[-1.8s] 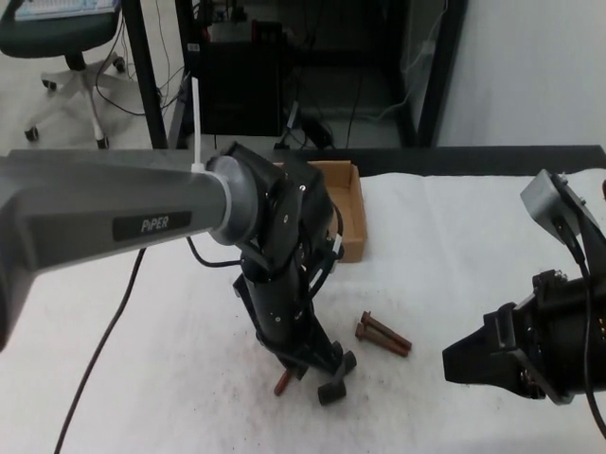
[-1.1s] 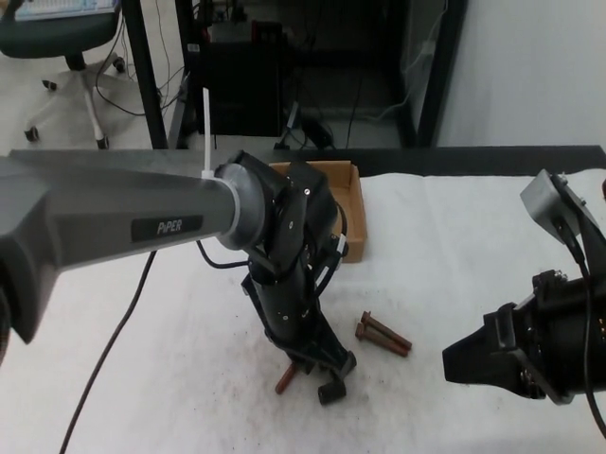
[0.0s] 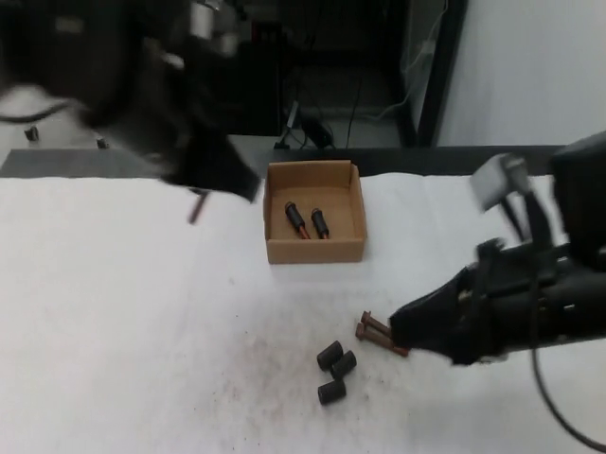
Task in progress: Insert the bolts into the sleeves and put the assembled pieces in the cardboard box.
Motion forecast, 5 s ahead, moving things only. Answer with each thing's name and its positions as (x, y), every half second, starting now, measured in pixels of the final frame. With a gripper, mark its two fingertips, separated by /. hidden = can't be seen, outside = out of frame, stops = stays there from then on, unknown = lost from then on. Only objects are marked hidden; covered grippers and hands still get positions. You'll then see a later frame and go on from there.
rusty bolt: (204, 196) (123, 324) (110, 336) (108, 347) (108, 348) (108, 348) (108, 348) (116, 288) (136, 136) (183, 34) (255, 88)
black sleeve: (331, 393) (331, 393) (331, 393) (331, 393) (331, 393) (331, 393) (331, 393) (325, 371) (310, 311) (293, 246) (281, 216)
left gripper: (199, 180)/(212, 185) (127, 301)/(139, 314) (116, 307)/(127, 322) (115, 316)/(126, 331) (115, 316)/(126, 332) (115, 317)/(126, 332) (115, 317)/(126, 332) (118, 259)/(130, 272) (126, 115)/(139, 121) (166, 6)/(181, 11) (245, 41)/(260, 59)
right gripper: (393, 337)/(393, 321) (348, 351)/(358, 319) (337, 390)/(332, 357) (329, 411)/(325, 375) (336, 410)/(329, 375) (338, 409)/(331, 378) (333, 409)/(329, 382) (325, 384)/(323, 361) (308, 326)/(308, 305) (288, 263)/(292, 242) (274, 233)/(281, 210)

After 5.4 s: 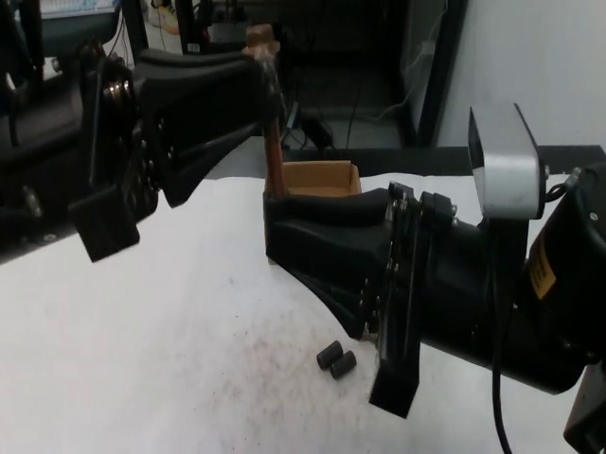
rusty bolt: (269, 112) (269, 123) (270, 135) (271, 138) (273, 144) (275, 151) (277, 157) (276, 153) (277, 176) (279, 218) (282, 260)
black sleeve: (278, 221) (275, 230) (272, 238) (277, 236) (280, 244) (282, 249) (291, 245) (290, 247) (289, 250) (287, 256) (285, 263)
left gripper: (259, 74)/(276, 93) (261, 85)/(277, 103) (263, 96)/(278, 113) (264, 98)/(279, 115) (266, 105)/(281, 123) (269, 112)/(284, 130) (272, 118)/(286, 137) (271, 113)/(285, 133) (272, 134)/(288, 156) (275, 172)/(293, 199) (278, 211)/(297, 241)
right gripper: (271, 236)/(278, 214) (268, 246)/(276, 223) (266, 257)/(273, 232) (272, 254)/(278, 230) (273, 264)/(281, 238) (275, 268)/(283, 243) (283, 262)/(292, 238) (282, 265)/(291, 240) (281, 268)/(290, 243) (280, 274)/(289, 250) (279, 281)/(287, 256)

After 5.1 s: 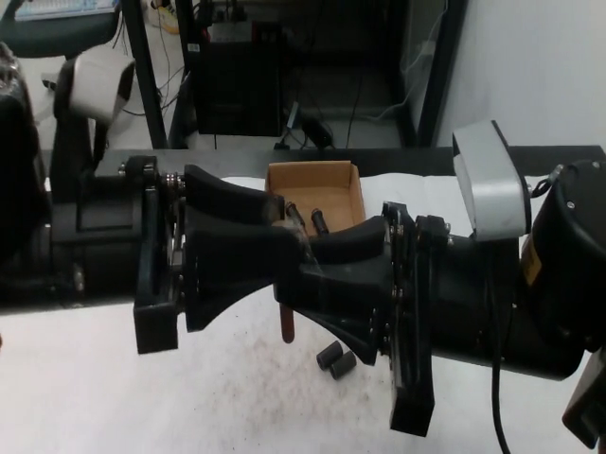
rusty bolt: (282, 269) (285, 264) (317, 232) (351, 180) (329, 189) (321, 195) (321, 193) (335, 204) (348, 217) stops
black sleeve: (285, 264) (285, 254) (317, 220) (350, 171) (327, 181) (318, 187) (319, 187) (334, 198) (347, 210) stops
left gripper: (278, 219)/(298, 250) (280, 117)/(297, 151) (262, 62)/(271, 89) (226, 155)/(228, 179) (198, 278)/(204, 289) (196, 286)/(202, 299) (193, 318)/(198, 330) (192, 328)/(197, 340) (193, 330)/(198, 342) (197, 329)/(202, 342) (206, 326)/(211, 338)
right gripper: (278, 282)/(287, 257) (280, 270)/(287, 246) (312, 231)/(318, 211) (344, 177)/(352, 165) (320, 184)/(333, 177) (311, 190)/(325, 183) (307, 177)/(334, 175) (319, 192)/(347, 179) (337, 220)/(360, 196) (366, 272)/(381, 250) (377, 296)/(386, 271)

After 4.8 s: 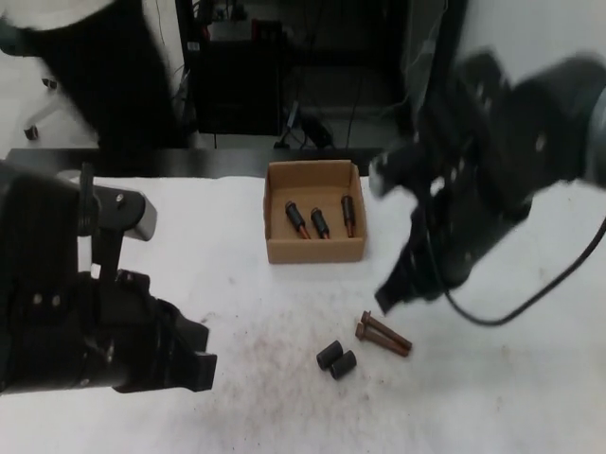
left gripper: (200, 329)/(205, 341) (215, 321)/(221, 334) (216, 322)/(222, 335) (214, 335)/(219, 348) stops
right gripper: (383, 303)/(394, 283) (367, 286)/(374, 253) (365, 329)/(365, 305) (377, 335)/(379, 314) (380, 336)/(381, 317) (374, 340)/(375, 322) (375, 326)/(373, 308) (371, 342)/(369, 324) (365, 341)/(362, 323) (369, 343)/(366, 324) (373, 345)/(370, 326)

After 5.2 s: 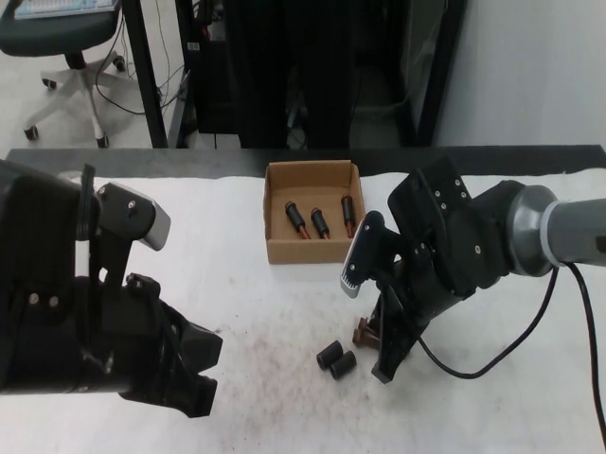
rusty bolt: (384, 336) (386, 330) (389, 321) (390, 316) (390, 316) (390, 316) (390, 316) (390, 316) (393, 313) stops
rusty bolt: (380, 344) (379, 363) stops
right gripper: (375, 346)/(371, 326) (372, 357)/(366, 338) (374, 358)/(368, 334) (380, 350)/(372, 322) (389, 316)/(382, 290) (395, 260)/(393, 241) (390, 275)/(393, 260) (380, 301)/(388, 286) (379, 317)/(392, 300) (383, 313)/(395, 299) (384, 306)/(395, 294)

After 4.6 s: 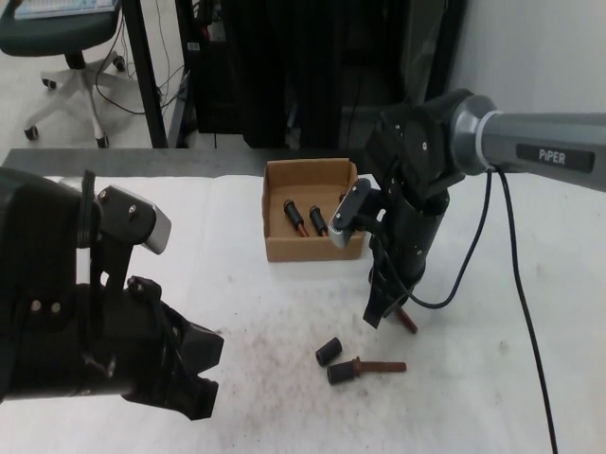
rusty bolt: (397, 309) (397, 310) (397, 310) (397, 310) (398, 308) (398, 303) (395, 258) (433, 208) (470, 195) (478, 200) (480, 209)
left gripper: (214, 340)/(219, 353) (215, 335)/(220, 349) (216, 332)/(221, 345) (217, 329)/(221, 342) (217, 326)/(222, 340) (217, 326)/(222, 340) (230, 339)/(235, 353) (263, 325)/(288, 339) (297, 327)/(322, 346) (316, 358)/(333, 375) (317, 330)/(341, 349)
right gripper: (384, 311)/(396, 298) (384, 305)/(395, 293) (384, 302)/(395, 292) (388, 309)/(399, 298) (390, 311)/(400, 300) (388, 305)/(398, 294) (383, 254)/(393, 244) (420, 200)/(427, 187) (456, 185)/(461, 169) (463, 189)/(468, 173) (465, 200)/(470, 182)

